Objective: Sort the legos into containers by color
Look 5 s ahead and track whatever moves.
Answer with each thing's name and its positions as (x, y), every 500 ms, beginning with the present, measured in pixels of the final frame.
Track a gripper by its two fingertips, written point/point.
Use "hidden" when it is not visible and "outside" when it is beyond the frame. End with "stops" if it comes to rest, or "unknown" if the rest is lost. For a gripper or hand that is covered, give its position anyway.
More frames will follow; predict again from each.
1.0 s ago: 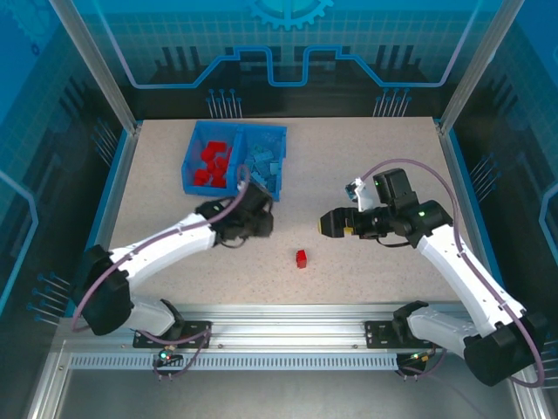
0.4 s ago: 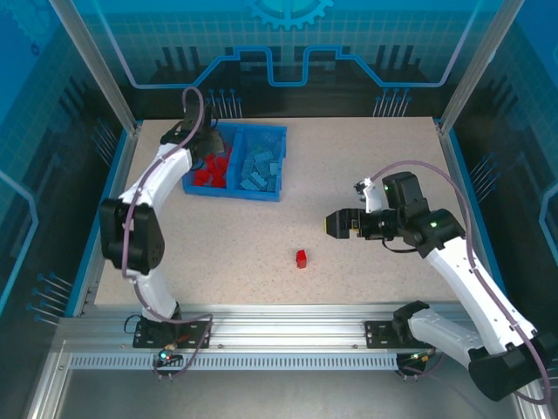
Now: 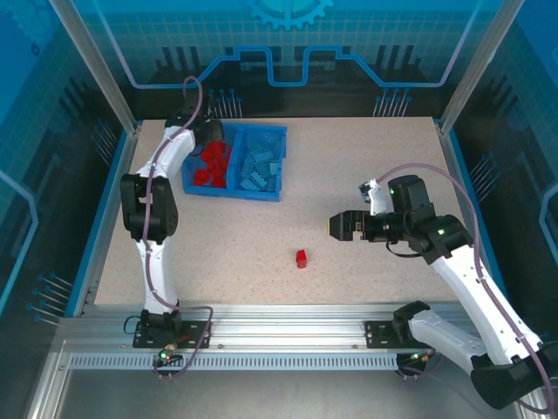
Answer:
red lego brick: (301, 258) (301, 258) (301, 258) hidden hidden hidden hidden hidden (210, 164) stops
robot's left gripper: (203, 135)/(216, 133) (204, 143)/(218, 138) (260, 212)/(275, 211) (282, 253)/(308, 254) (290, 260)/(302, 261) (291, 256)/(299, 257) (248, 170)/(256, 169) (207, 141)/(214, 139) (197, 145)/(212, 139) (170, 196)/(201, 189) (173, 205)/(204, 203)
robot's right gripper: (329, 226)/(353, 226) (328, 223)/(352, 225) (327, 219)/(352, 221) (329, 220)/(353, 223) (331, 219)/(356, 223) (331, 219)/(356, 223) (327, 222)/(348, 224) (332, 224)/(354, 226) (342, 218)/(368, 221) (380, 209)/(413, 214) (366, 200)/(395, 199)

